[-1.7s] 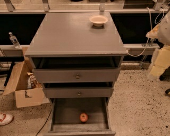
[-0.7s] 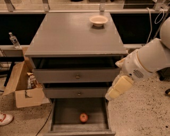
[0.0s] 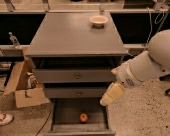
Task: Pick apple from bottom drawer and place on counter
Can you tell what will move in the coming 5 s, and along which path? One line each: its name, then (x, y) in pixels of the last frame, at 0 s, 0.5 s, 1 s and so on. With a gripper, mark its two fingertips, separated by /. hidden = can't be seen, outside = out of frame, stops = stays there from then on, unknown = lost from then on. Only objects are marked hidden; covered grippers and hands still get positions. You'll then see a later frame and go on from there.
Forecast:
robot gripper with yellow fingers: (103, 103)/(112, 71) (91, 119)/(102, 89) (86, 122)/(99, 94) (86, 120)/(98, 92) (88, 116)/(98, 90) (90, 115)/(97, 91) (89, 117)/(95, 94) (87, 120)/(93, 98) (86, 123)/(93, 103) (84, 125)/(92, 107) (84, 125)/(91, 109)

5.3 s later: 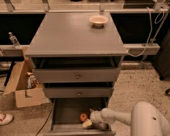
red apple: (84, 118) (83, 118) (83, 118) (84, 117) (85, 116) (87, 115) (88, 112) (88, 110) (89, 105) (91, 104) (100, 95)
robot gripper with yellow fingers: (83, 126)/(90, 109) (82, 125)/(88, 111) (80, 123)/(84, 113) (81, 122)/(86, 112) (83, 121)/(87, 111) (84, 120)/(87, 110) (86, 118)/(87, 107) (87, 117)/(87, 103) (89, 112)/(88, 98) (90, 111)/(90, 96) (99, 103)/(98, 88)

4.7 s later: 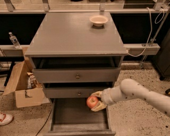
red apple: (93, 102) (104, 91) (109, 83) (111, 76) (105, 61) (97, 46) (95, 40) (96, 37) (96, 36) stops
robot gripper with yellow fingers: (92, 110)/(91, 95) (103, 100)/(102, 84) (108, 91)/(107, 75) (109, 84)/(109, 68) (103, 69)/(103, 54) (95, 53)/(96, 40) (93, 46)/(96, 35) (92, 42)/(96, 33) (92, 41)/(97, 32) (92, 40)/(97, 32) (92, 40)/(97, 30)

